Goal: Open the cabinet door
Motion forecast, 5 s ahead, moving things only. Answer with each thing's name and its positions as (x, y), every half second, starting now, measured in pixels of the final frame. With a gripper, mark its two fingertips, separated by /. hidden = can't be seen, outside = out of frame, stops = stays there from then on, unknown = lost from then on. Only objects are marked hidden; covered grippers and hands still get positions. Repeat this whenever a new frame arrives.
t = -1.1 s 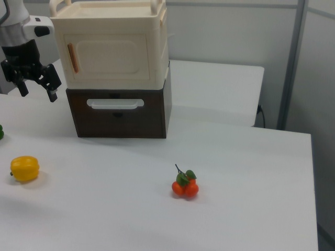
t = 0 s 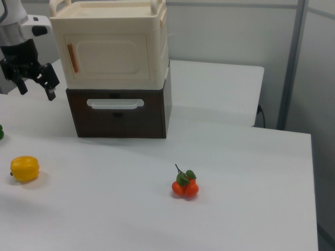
gripper: (52, 98)/(27, 93) (63, 75)/(38, 70) (69, 62)/(49, 58) (74, 61)/(64, 59) (76, 57)/(65, 55) (75, 53)/(64, 51) (74, 52)/(68, 52) (73, 52)/(70, 52) (73, 53)/(69, 53) (70, 57)/(67, 56) (79, 73)/(64, 71)

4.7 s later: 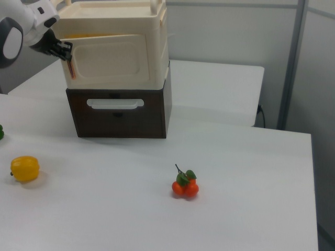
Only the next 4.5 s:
cream cabinet door with brown handle: (106, 61) (106, 63) (107, 64) (107, 65) (111, 66) (117, 67) (123, 69) (128, 71) (132, 72) (136, 73)
gripper: (70, 59)/(66, 58) (81, 78)/(60, 74) (84, 76)/(60, 70) (72, 69)/(49, 62) (89, 77)/(67, 68) (101, 91)/(80, 82) (111, 97)/(90, 87) (121, 103)/(100, 92) (97, 102)/(76, 90) (53, 97)/(29, 87)

